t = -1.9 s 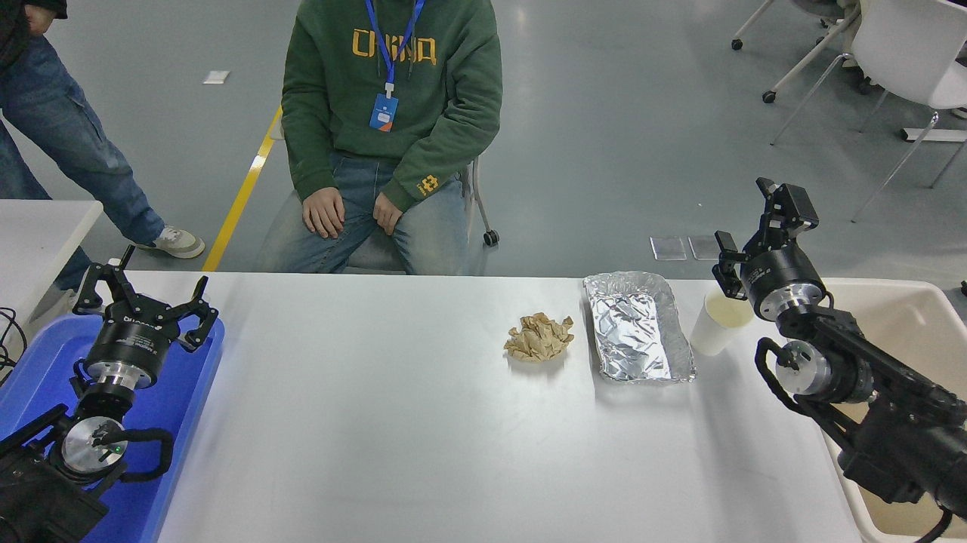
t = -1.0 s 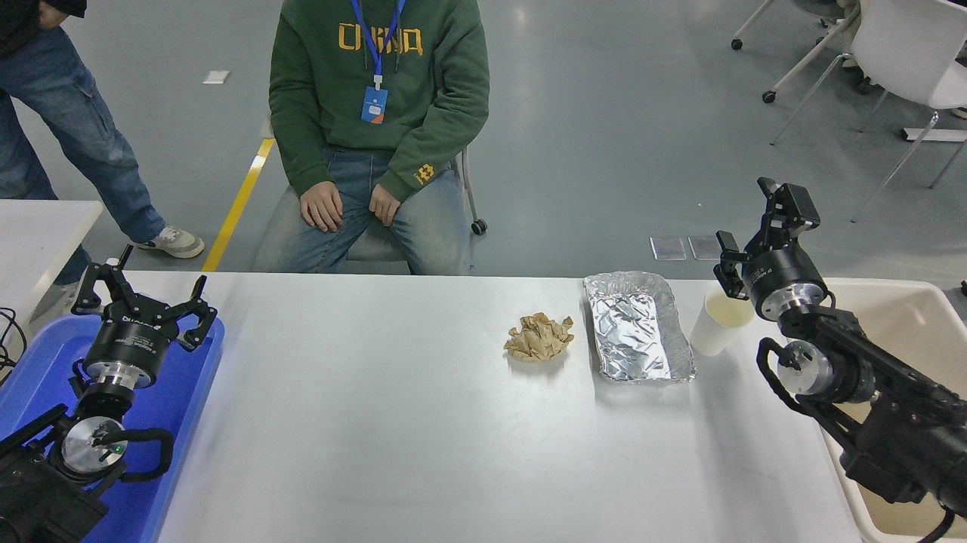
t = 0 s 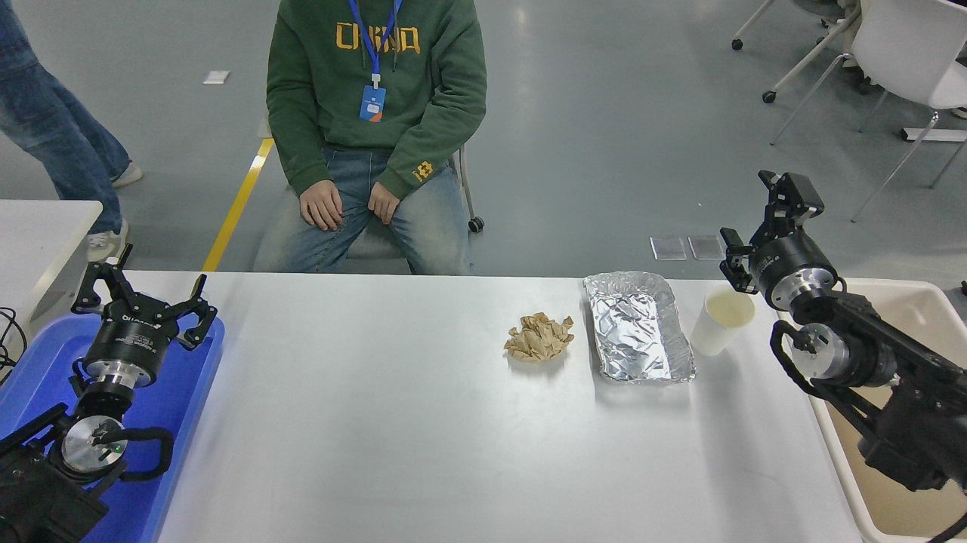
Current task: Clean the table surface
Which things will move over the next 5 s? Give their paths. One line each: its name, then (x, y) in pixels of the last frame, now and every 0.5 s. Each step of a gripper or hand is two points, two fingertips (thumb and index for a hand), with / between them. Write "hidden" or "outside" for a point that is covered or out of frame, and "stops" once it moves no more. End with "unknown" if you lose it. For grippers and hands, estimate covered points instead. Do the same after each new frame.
left hand: (341, 211)/(340, 226) (341, 209)/(340, 224) (340, 208)/(339, 223) (337, 205)/(335, 220) (335, 201)/(335, 214) (331, 198)/(331, 211) stops
right hand: (369, 204)/(373, 214) (368, 202)/(372, 212) (367, 199)/(371, 210) (364, 196)/(369, 207) (361, 192)/(366, 201) (357, 189)/(361, 198) stops
robot's right gripper: (767, 167)/(730, 219) (751, 190)/(732, 249) (714, 246)/(728, 300) (732, 277)/(773, 315) (717, 283)/(767, 295) (710, 288)/(766, 285) (710, 301)/(765, 299) (734, 303)/(783, 308) (726, 300)/(766, 308) (726, 305)/(735, 307) (732, 308)/(732, 308)

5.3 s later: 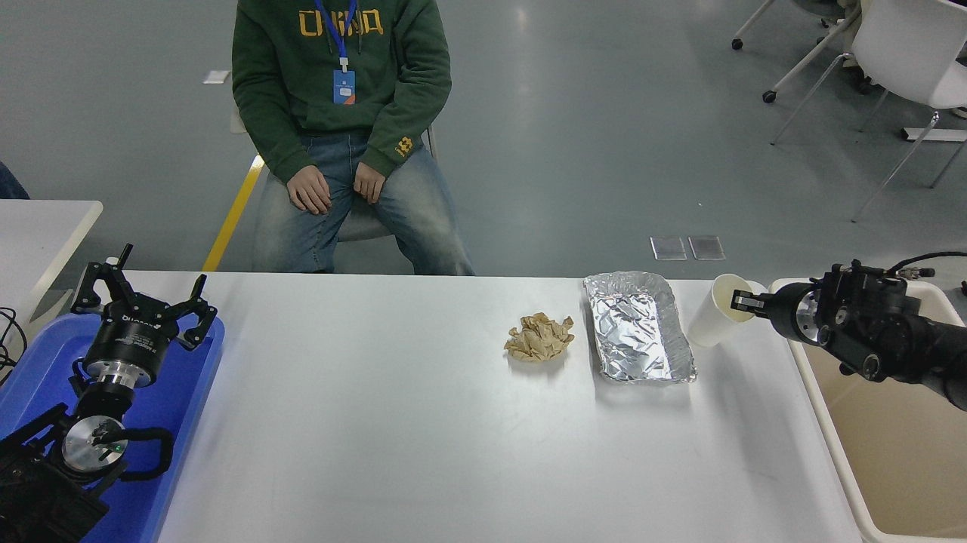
white paper cup: (721, 311) (768, 259) (818, 247) (890, 264) (951, 322) (956, 362) (922, 385) (910, 394) hidden hidden hidden
robot's right gripper: (738, 299)/(738, 299) (783, 246)/(783, 246) (831, 232)/(831, 232) (925, 248)/(925, 248) outside outside (943, 379)/(943, 379) (926, 388)/(926, 388) (903, 380)/outside (916, 361)/outside (930, 331)/outside

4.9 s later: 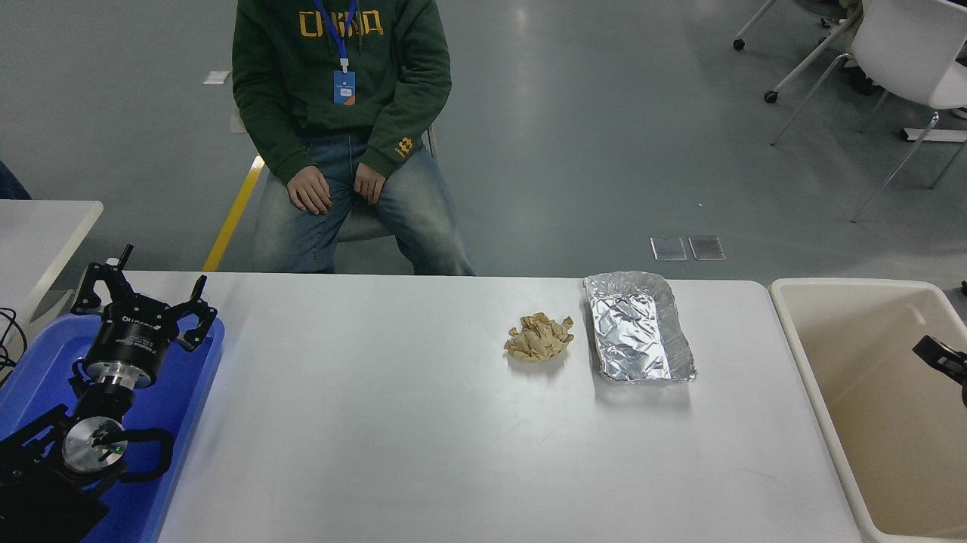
robot's right gripper: (928, 340)/outside (940, 277)/outside (887, 216)/(858, 270) (809, 204)/(762, 250) (785, 216)/(740, 259) (756, 231)/(725, 274) (756, 231)/(725, 274) (773, 240)/(729, 280) (737, 226)/(707, 276) (668, 261)/(685, 302) (657, 292)/(699, 308)

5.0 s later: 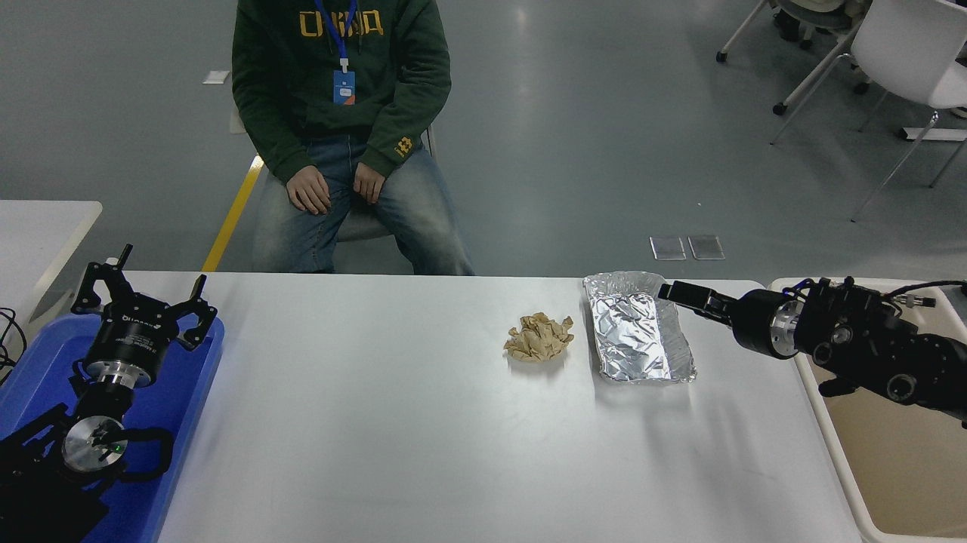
aluminum foil tray: (638, 327) (638, 327) (638, 327) (637, 327) (636, 327) (641, 321) (643, 289) (660, 237) (676, 222) (687, 235) (742, 275)
robot's right gripper: (657, 292)/(699, 308) (648, 312)/(695, 307) (637, 327)/(685, 319) (638, 338)/(679, 335) (661, 342)/(674, 341) (669, 346)/(669, 346) (671, 311)/(671, 311) (691, 257)/(691, 257) (694, 230)/(694, 230) (710, 257)/(710, 257) (784, 301)/(784, 301)

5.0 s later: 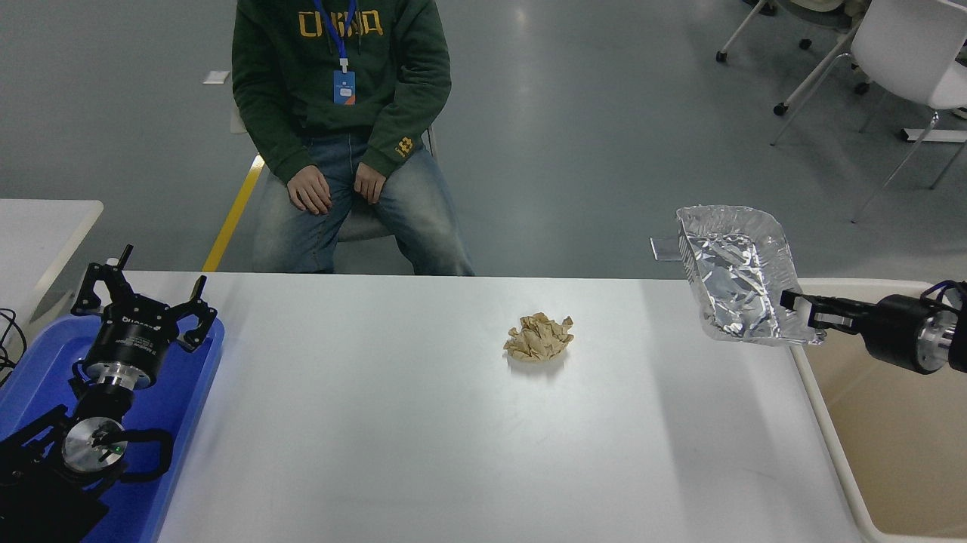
aluminum foil tray: (743, 276) (835, 307) (886, 341) (905, 365) (909, 368) (916, 368) hidden hidden hidden hidden hidden
robot's right gripper: (786, 302)/(786, 302) (870, 331)/(870, 331) (937, 370)/(937, 370) (952, 387)/(952, 387) (957, 385)/(957, 385) (949, 394)/outside (962, 380)/outside outside outside (942, 210)/(902, 262) (830, 226)/(775, 266)

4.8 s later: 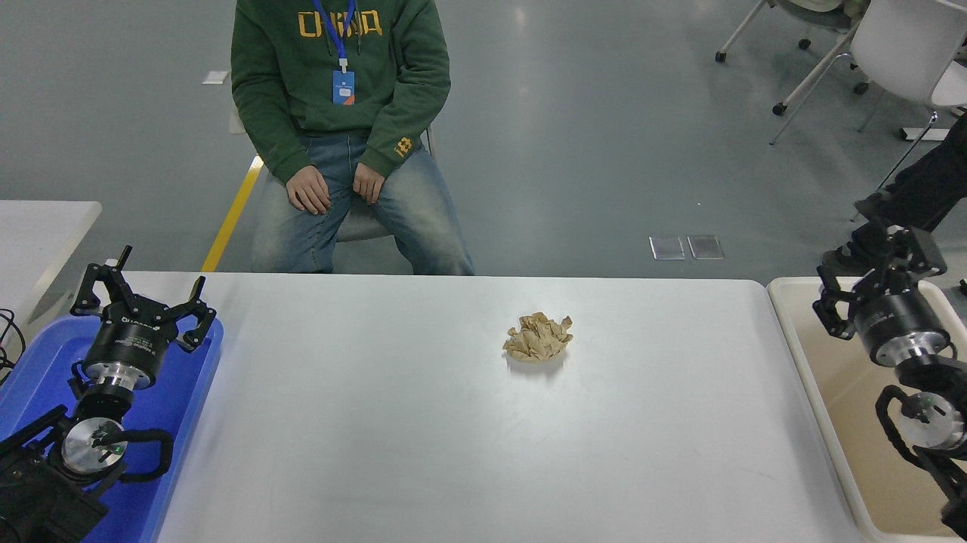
robot's right gripper: (885, 214)/(832, 259) (802, 246)/(749, 282) (787, 247)/(735, 282) (775, 232)/(722, 268) (742, 211)/(707, 261) (665, 234)/(672, 289) (589, 280)/(619, 331) (540, 295)/(579, 340) (575, 281)/(609, 327) (541, 269)/(574, 313) (535, 304)/(571, 344)

